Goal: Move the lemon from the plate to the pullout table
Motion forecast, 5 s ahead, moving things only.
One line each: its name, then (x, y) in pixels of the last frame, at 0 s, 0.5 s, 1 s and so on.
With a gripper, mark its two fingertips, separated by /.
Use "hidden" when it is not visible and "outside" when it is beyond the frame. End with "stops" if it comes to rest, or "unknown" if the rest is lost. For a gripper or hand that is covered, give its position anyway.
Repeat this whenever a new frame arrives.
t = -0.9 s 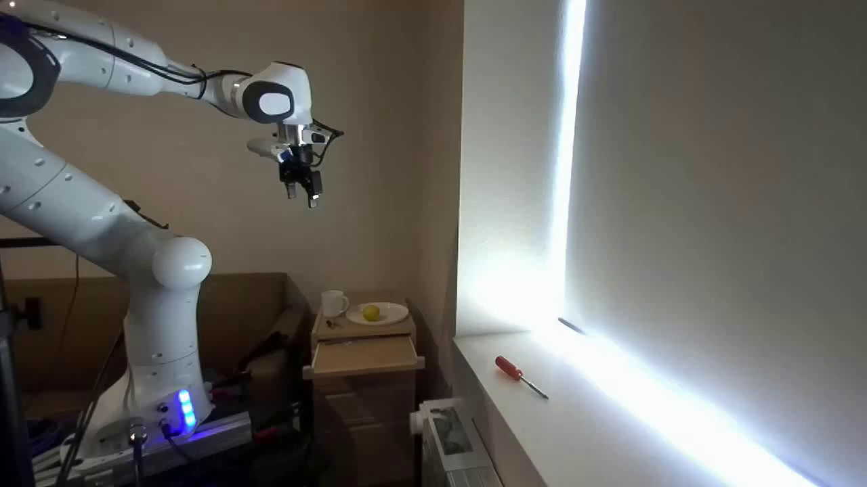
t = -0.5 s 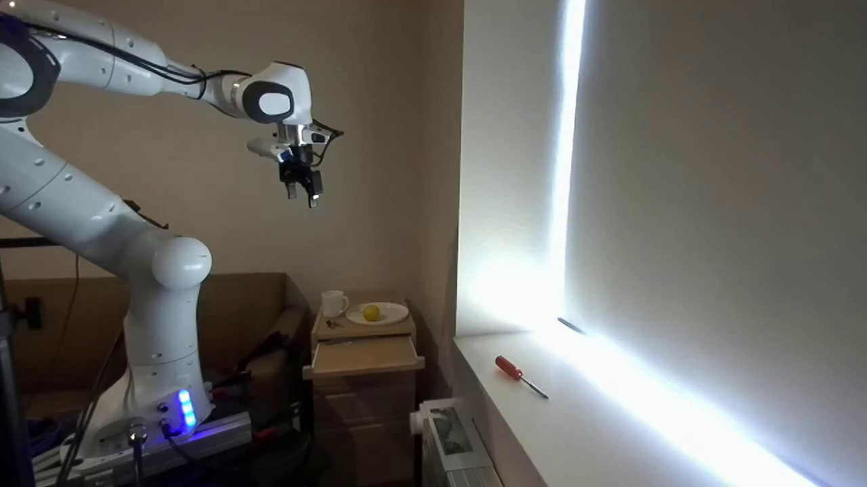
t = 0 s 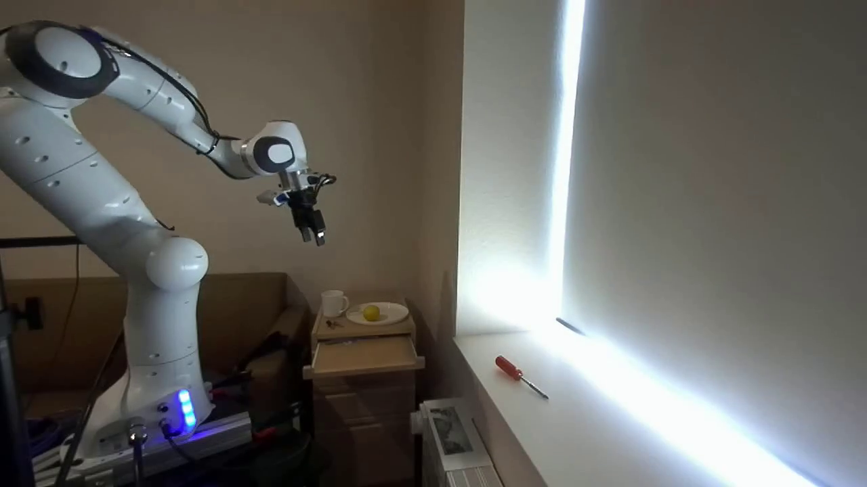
gripper: (322, 243)/(309, 240) (317, 254)/(307, 250) (315, 274)/(314, 269) (312, 278)/(317, 271) (319, 287)/(329, 280) (327, 287)/(342, 280) (341, 296)/(360, 289) (351, 298)/(372, 293) (355, 307)/(377, 303) (361, 309)/(382, 307) (363, 315)/(379, 314)

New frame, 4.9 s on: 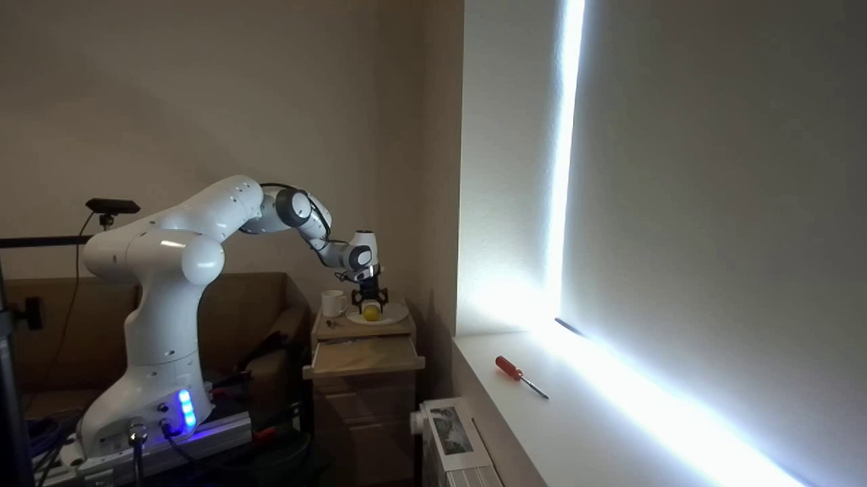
yellow lemon: (371, 313) (374, 303) (377, 293) (379, 292) (376, 309) (374, 326) (373, 334) (373, 341) (373, 347) stops
gripper: (362, 314)/(382, 313) (365, 314)/(380, 314) (367, 298)/(383, 297) (375, 295)/(392, 297) (376, 322)/(394, 328) (365, 327)/(383, 333) (371, 336)/(390, 338) (368, 338)/(386, 340) (365, 349)/(383, 351) (362, 352)/(385, 355) (371, 351)/(395, 352)

